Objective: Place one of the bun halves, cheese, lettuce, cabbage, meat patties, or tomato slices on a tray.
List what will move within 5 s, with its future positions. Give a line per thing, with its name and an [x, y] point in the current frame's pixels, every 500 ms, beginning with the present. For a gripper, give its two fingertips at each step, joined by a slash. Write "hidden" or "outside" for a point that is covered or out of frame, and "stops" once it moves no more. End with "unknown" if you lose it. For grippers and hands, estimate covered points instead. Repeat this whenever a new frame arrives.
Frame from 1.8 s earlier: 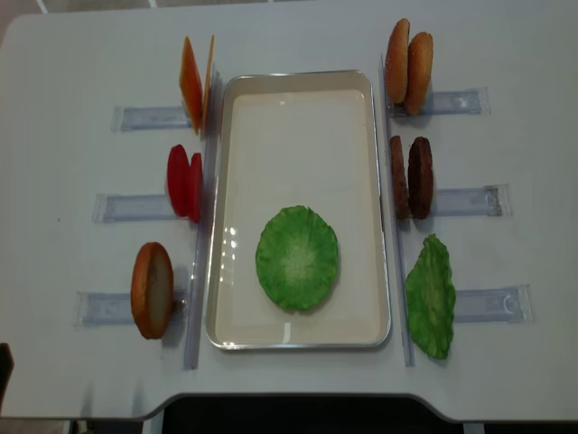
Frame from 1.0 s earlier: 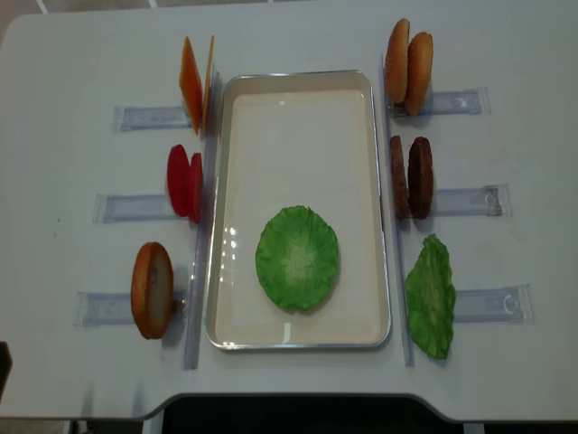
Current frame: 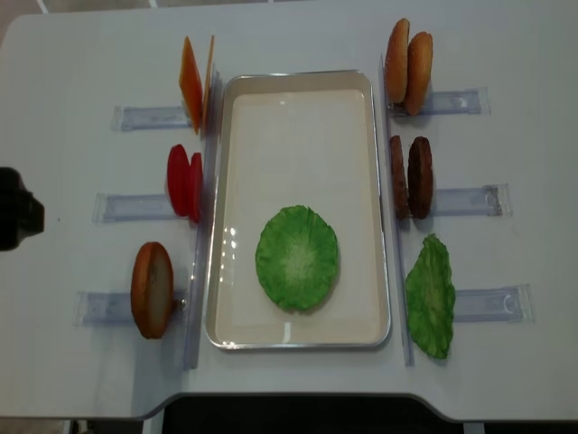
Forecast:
black robot gripper: [0, 234]/[42, 230] [16, 193]/[70, 190] [28, 171]/[83, 167] [41, 165]/[94, 159] [82, 156]/[133, 149] [124, 148]/[173, 143] [143, 159]/[191, 157] [163, 169]/[209, 170] [181, 177]/[226, 182] [185, 184]/[227, 189] [190, 189]/[212, 192]

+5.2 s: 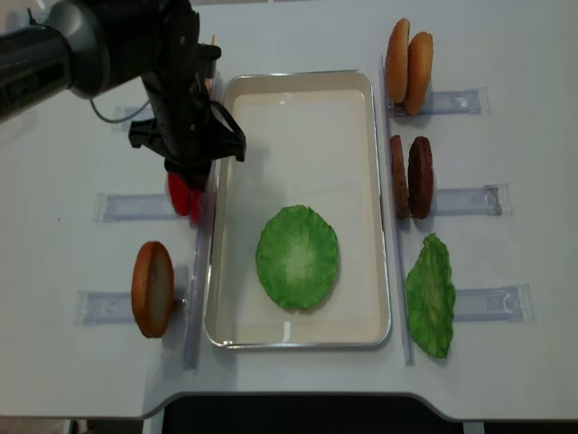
red tomato slice: [195, 188] [203, 173] [210, 157] [250, 192] [290, 226] [302, 250] [305, 255] [302, 259] [300, 261] stops
black robot gripper: [193, 189]/[203, 192] [198, 174]/[207, 175] [202, 158]/[211, 159] [240, 195]/[248, 194] [278, 232]/[285, 229] [291, 255]/[297, 252] [292, 261]/[298, 257] [283, 267]/[293, 262] [226, 219]/[249, 218] [167, 168]/[203, 172] [96, 142]/[142, 146]

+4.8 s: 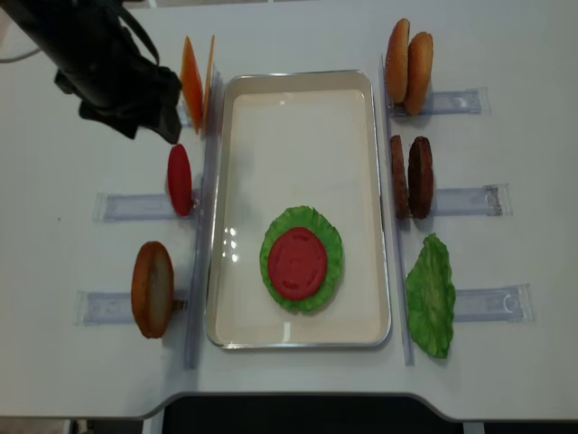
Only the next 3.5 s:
black robot gripper: [132, 138]/[175, 144] [42, 147]/[92, 151] [13, 187]/[66, 188] [2, 285]/[52, 282] [0, 327]/[34, 322] [0, 343]/[18, 338] [0, 346]/[9, 342] [0, 346]/[9, 342]

